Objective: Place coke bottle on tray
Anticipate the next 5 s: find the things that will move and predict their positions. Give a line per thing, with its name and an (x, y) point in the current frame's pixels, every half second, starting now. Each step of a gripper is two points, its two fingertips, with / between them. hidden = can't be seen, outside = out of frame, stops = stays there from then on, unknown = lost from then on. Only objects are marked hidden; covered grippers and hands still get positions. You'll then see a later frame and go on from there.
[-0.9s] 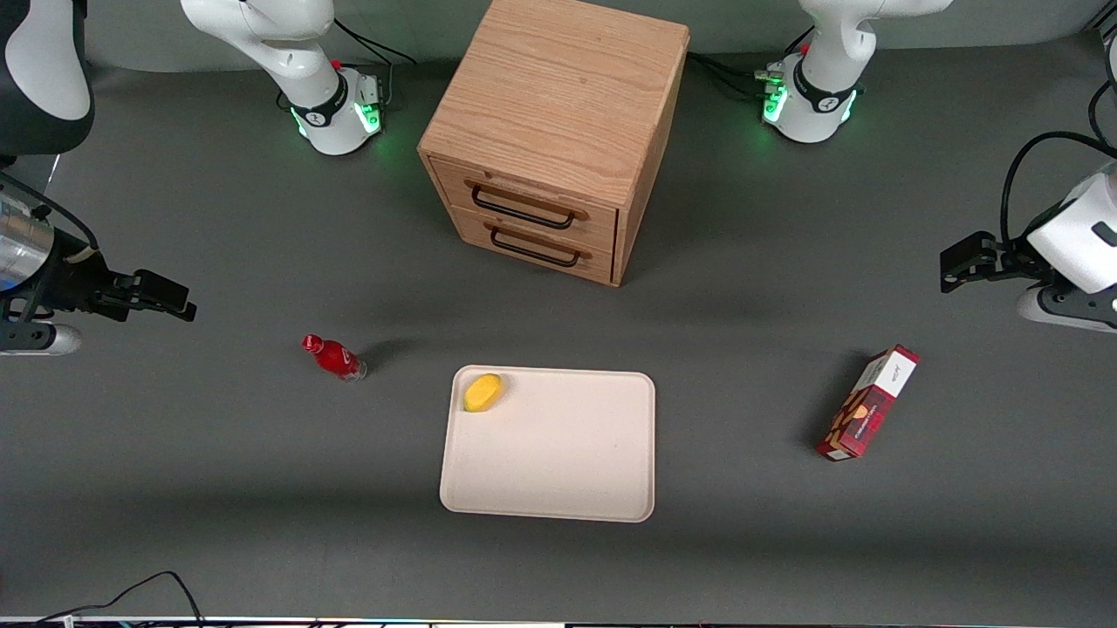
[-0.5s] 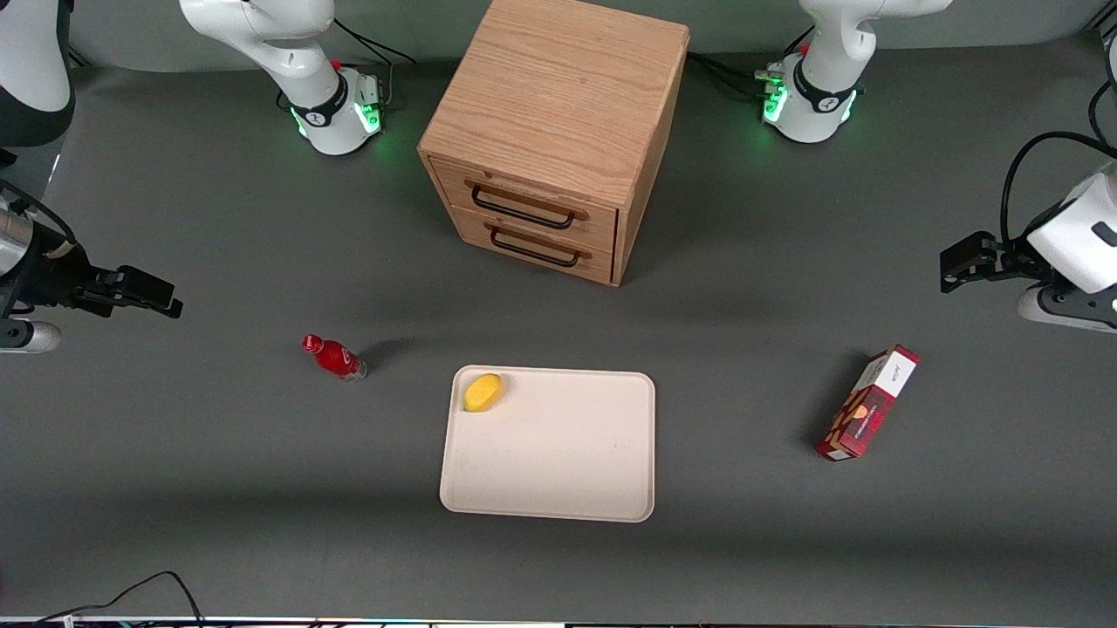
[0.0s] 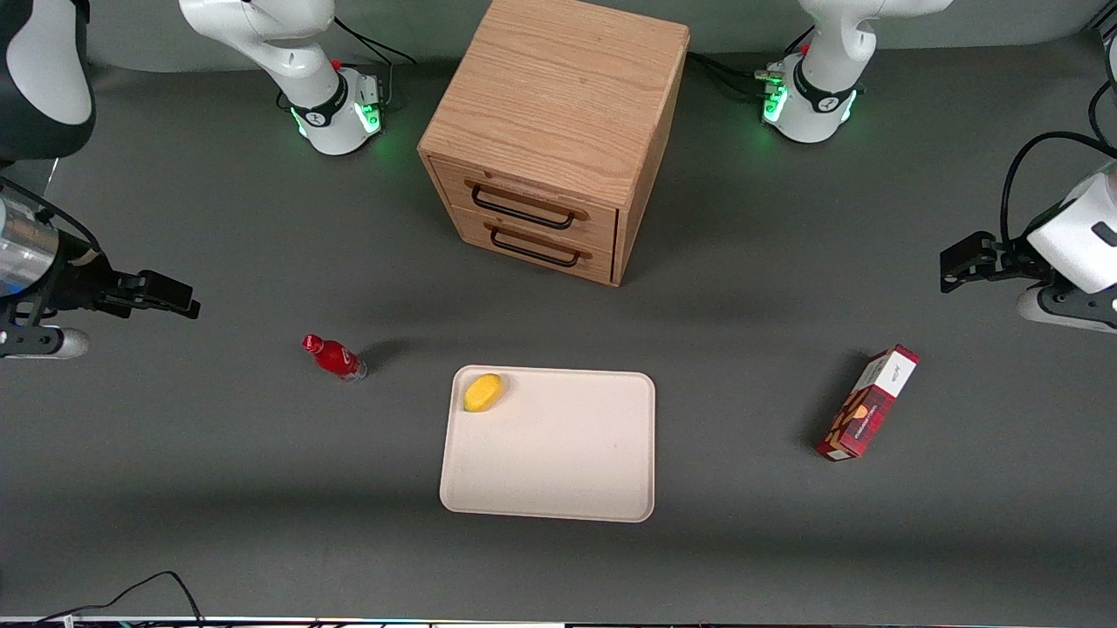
red coke bottle: (335, 358) (335, 358) (335, 358) (335, 358) (335, 358) (335, 358) (325, 355) (279, 341) (256, 335) (347, 378) (428, 432)
gripper: (133, 311)/(195, 312) (204, 333)/(261, 332) (257, 361)/(311, 359) (286, 352)/(335, 350) (292, 345)/(332, 343) (309, 343)/(326, 343) (309, 344)/(325, 343) (239, 322)/(259, 323) (187, 303)/(208, 303) (307, 361)/(328, 359) (404, 420)/(423, 417)

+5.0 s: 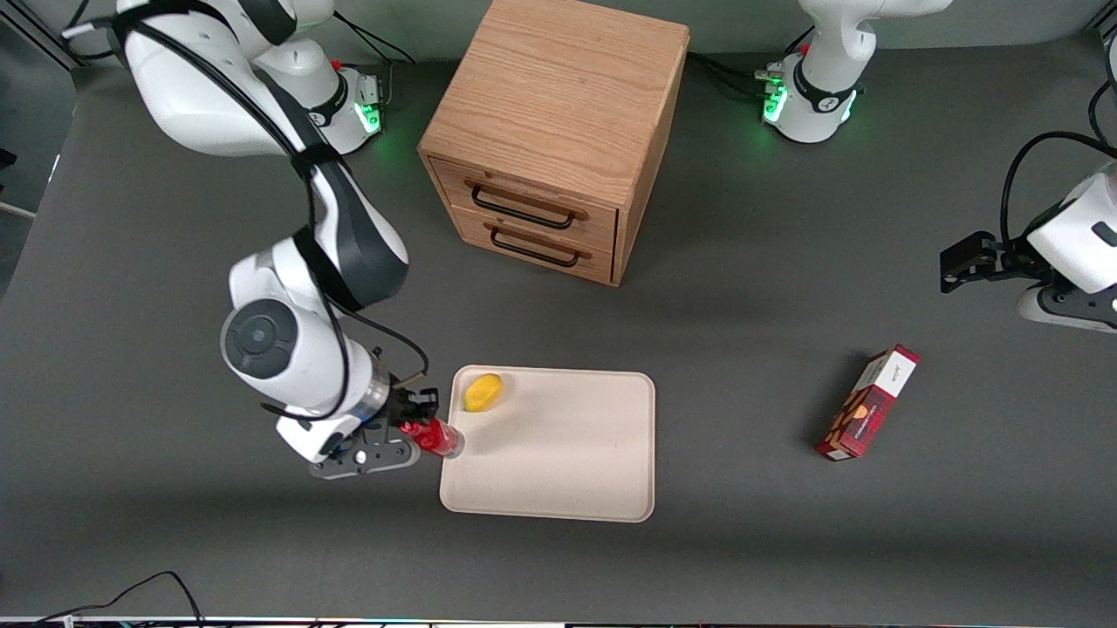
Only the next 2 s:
red coke bottle: (435, 436) (459, 454) (462, 454) stops
gripper: (408, 425)/(426, 421) (431, 441)/(449, 437) (434, 441)/(460, 436) (390, 437)/(447, 427) (237, 359)/(298, 356)

